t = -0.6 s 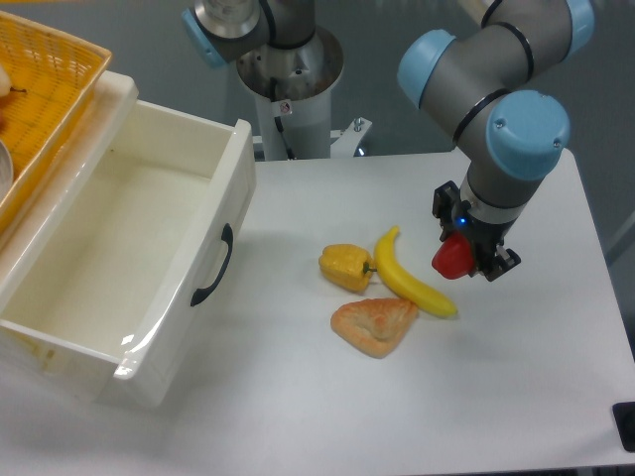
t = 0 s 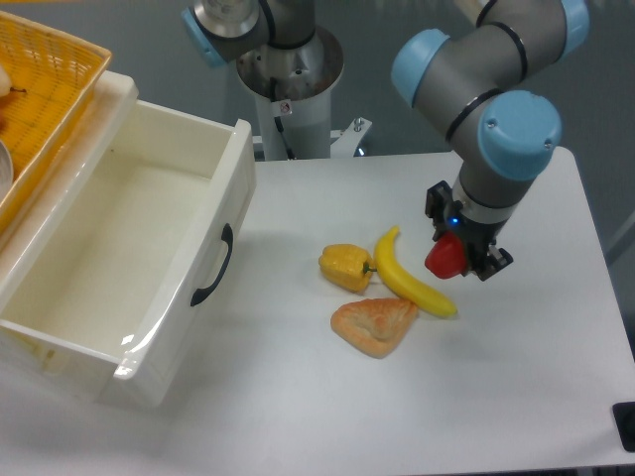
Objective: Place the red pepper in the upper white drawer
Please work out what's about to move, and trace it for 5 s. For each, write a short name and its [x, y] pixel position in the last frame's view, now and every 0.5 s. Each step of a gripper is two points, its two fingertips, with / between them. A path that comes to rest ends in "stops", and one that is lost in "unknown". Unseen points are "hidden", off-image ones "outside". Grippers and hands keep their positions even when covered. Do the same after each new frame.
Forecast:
red bell pepper: [447, 256] [383, 224] [319, 192] [239, 184] [143, 191] [126, 206] [125, 221] [131, 231] [134, 237] stops
gripper: [451, 260]/[451, 260] [405, 242]/[405, 242] [321, 198]/[321, 198] [227, 184]/[227, 184] [135, 206]/[135, 205] [116, 220]/[116, 218] [112, 236]/[112, 235] [123, 243]/[123, 242] [122, 251]/[121, 249] [123, 258]/[121, 247] [124, 261]/[121, 243]

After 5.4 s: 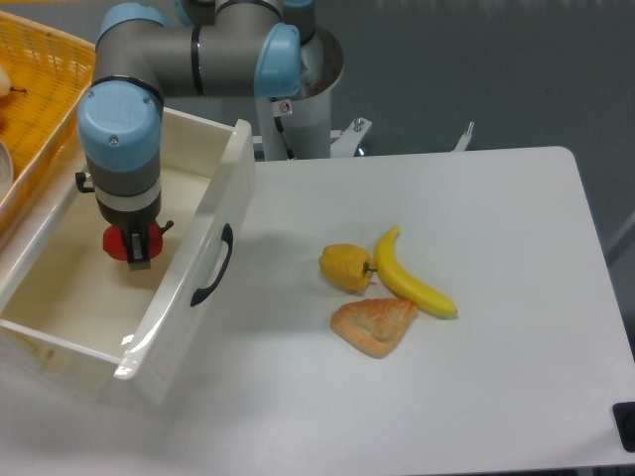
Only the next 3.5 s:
gripper: [125, 268]/[119, 235] [124, 282]/[116, 232] [122, 286]/[114, 234] [131, 288]/[121, 237] [148, 282]/[122, 234] [262, 285]/[207, 245] [398, 277]/[333, 252] [427, 293]/[373, 265]

